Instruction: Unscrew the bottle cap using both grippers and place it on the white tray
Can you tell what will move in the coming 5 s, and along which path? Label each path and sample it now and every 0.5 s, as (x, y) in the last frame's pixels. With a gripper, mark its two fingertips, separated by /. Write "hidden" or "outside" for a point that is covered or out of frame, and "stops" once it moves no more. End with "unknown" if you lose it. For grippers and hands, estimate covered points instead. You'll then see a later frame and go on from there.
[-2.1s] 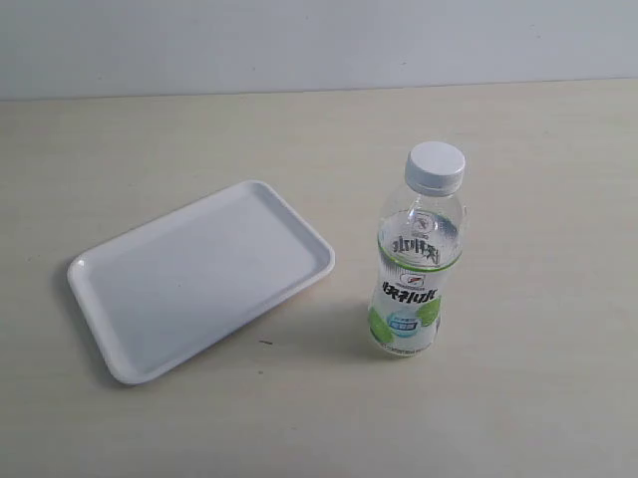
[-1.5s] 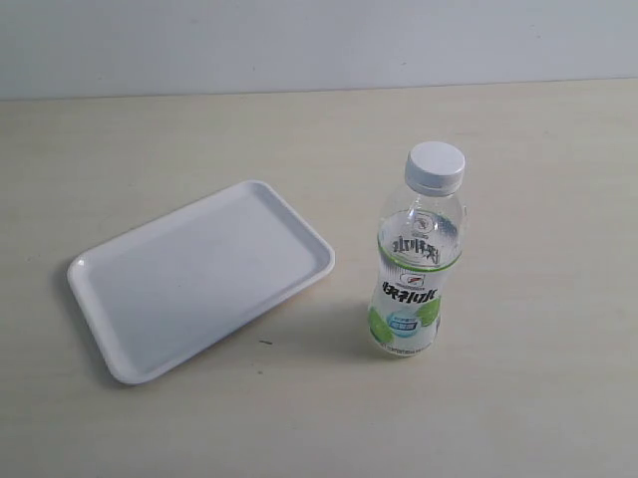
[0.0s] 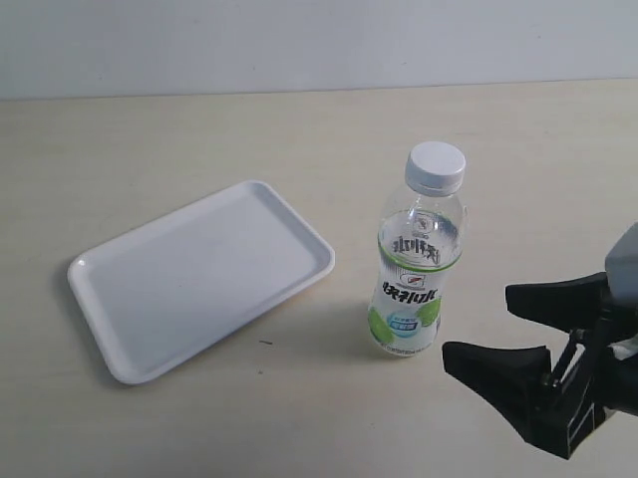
clear plastic bottle with green and white label: (416, 269) (416, 269) (416, 269) (416, 269) (416, 269) (417, 269) (406, 278) (406, 276) (401, 263) (396, 250) (394, 272)
white bottle cap: (435, 166) (435, 166) (435, 166) (435, 166) (435, 166) (436, 166) (424, 175) (424, 173) (406, 152) (388, 132) (374, 164)
right gripper: (445, 356)/(507, 298) (434, 345)/(495, 289) (423, 334)/(482, 280) (413, 323)/(470, 272) (398, 310)/(455, 263) (383, 298)/(440, 254) (363, 314)/(415, 269) (358, 298)/(409, 259) (359, 291)/(404, 255) (361, 285)/(400, 251) (366, 313)/(397, 267)

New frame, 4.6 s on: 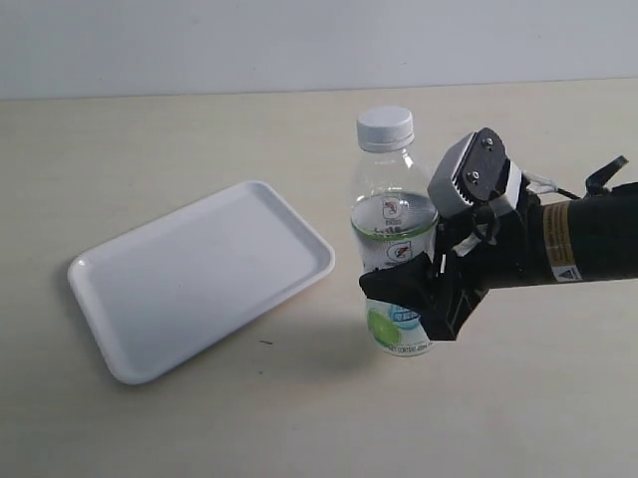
clear plastic bottle with green and white label: (395, 247) (394, 279) (391, 299) (387, 298) (389, 299) stops
white bottle cap: (385, 127) (371, 174) (361, 204) (360, 203) (360, 202) (361, 201) (361, 200) stops
left gripper: outside outside outside outside outside outside (337, 187)/(313, 154) (384, 206)/(355, 167) (388, 216)/(360, 176) (383, 220)/(355, 184) (381, 212)/(345, 186)
right gripper: (361, 284)/(399, 250) (367, 320)/(396, 271) (370, 343)/(393, 285) (365, 343)/(390, 285) (366, 343)/(391, 285) (368, 343)/(393, 285) (369, 342)/(394, 285) (369, 339)/(394, 283) stops

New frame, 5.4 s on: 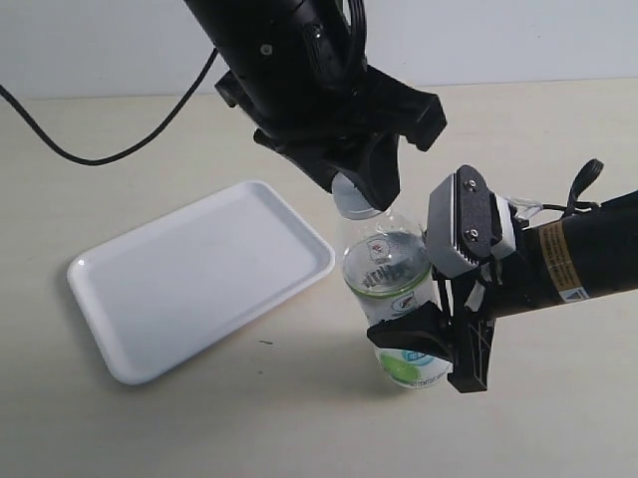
clear plastic bottle with green and white label: (394, 294) (390, 287) (386, 281) (388, 294) stops
white bottle cap: (360, 191) (356, 179) (353, 167) (350, 190) (349, 197) (349, 198) (350, 197) (350, 200) (346, 201) stops
left gripper: (385, 204)/(338, 186) (384, 187)/(330, 180) (383, 170)/(322, 174) (426, 166)/(323, 157) (392, 212)/(349, 168) (359, 246)/(336, 189) (361, 231)/(336, 188) (370, 214)/(338, 183) (369, 208)/(328, 187) (367, 198)/(312, 196) (372, 194)/(306, 199)
right gripper: (368, 334)/(395, 279) (364, 325)/(391, 272) (360, 317)/(387, 266) (366, 334)/(392, 279) (368, 339)/(392, 282) (368, 340)/(392, 283) (367, 340)/(392, 283) (367, 343)/(392, 285) (367, 343)/(391, 285) (367, 340)/(390, 283) (368, 338)/(391, 282)

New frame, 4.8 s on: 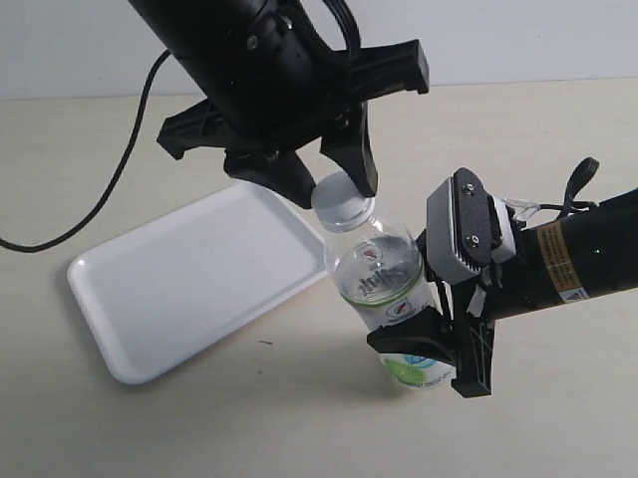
clear plastic bottle with green and white label: (386, 300) (388, 297) (390, 295) (391, 294) (391, 294) (391, 294) (391, 295) (391, 295) (391, 295) (390, 287) (386, 268)
white bottle cap: (342, 200) (346, 194) (351, 188) (353, 184) (354, 182) (354, 183) (354, 184) (354, 185) (353, 182) (332, 135) (266, 101)
left gripper: (370, 192)/(309, 204) (376, 196)/(300, 191) (382, 199)/(292, 178) (384, 210)/(317, 167) (380, 224)/(347, 163) (377, 226)/(347, 169) (380, 215)/(338, 182) (383, 204)/(329, 194) (387, 187)/(329, 206) (370, 140)/(311, 170) (299, 117)/(244, 121)
right gripper: (368, 340)/(391, 283) (367, 335)/(392, 280) (366, 331)/(393, 278) (365, 329)/(394, 276) (365, 329)/(394, 276) (365, 329)/(394, 276) (365, 331)/(394, 277) (365, 332)/(394, 278) (365, 331)/(394, 278) (365, 328)/(393, 275) (358, 314)/(390, 265)

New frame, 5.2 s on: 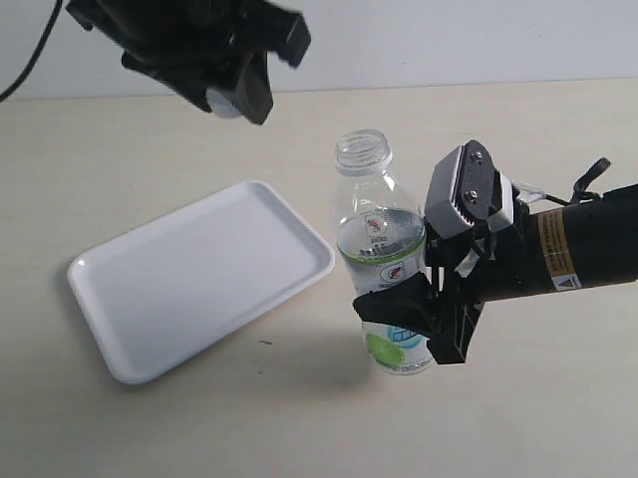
clear plastic bottle with green and white label: (384, 259) (383, 258) (382, 258) (382, 258) (382, 258) (382, 258) (385, 259) (390, 260) (395, 261) (392, 268) (391, 276)
white bottle cap: (231, 98) (213, 176) (195, 255) (187, 279) stops
left gripper: (260, 119)/(208, 108) (248, 193)/(201, 186) (235, 267)/(194, 264) (234, 291)/(194, 288) (234, 293)/(194, 290) (216, 301)/(225, 290) (205, 271)/(219, 258) (197, 231)/(203, 218) (189, 191)/(187, 178) (148, 158)/(146, 139) (120, 134)/(117, 113)
right gripper: (354, 306)/(388, 259) (353, 305)/(387, 259) (351, 305)/(387, 259) (351, 305)/(387, 259) (351, 305)/(387, 259) (351, 305)/(387, 259) (351, 305)/(390, 259) (352, 305)/(393, 260) (353, 305)/(397, 261) (352, 312)/(394, 268) (350, 323)/(395, 273)

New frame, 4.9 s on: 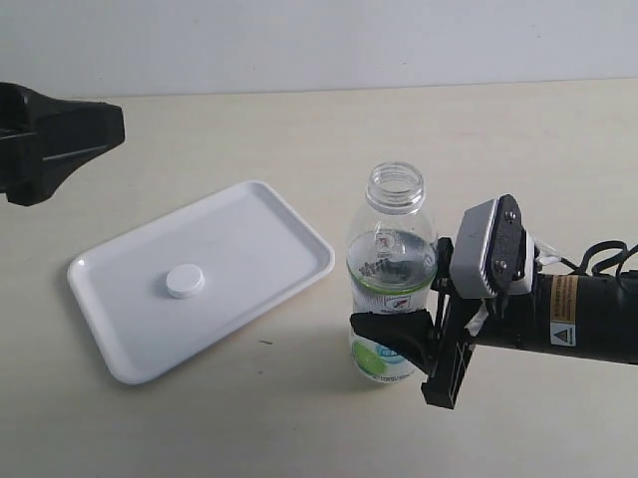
clear plastic bottle with green and white label: (390, 276) (397, 279) (397, 280) (396, 284) stops
left gripper: (120, 134)/(117, 113) (122, 134)/(118, 113) (122, 143)/(118, 121) (122, 145)/(118, 122) (122, 150)/(118, 127) (123, 162)/(121, 140) outside outside outside outside outside
right gripper: (351, 322)/(392, 275) (346, 327)/(407, 268) (346, 345)/(411, 278) (365, 361)/(423, 296) (397, 362)/(438, 309) (460, 315)/(458, 305) (464, 314)/(461, 303) stops

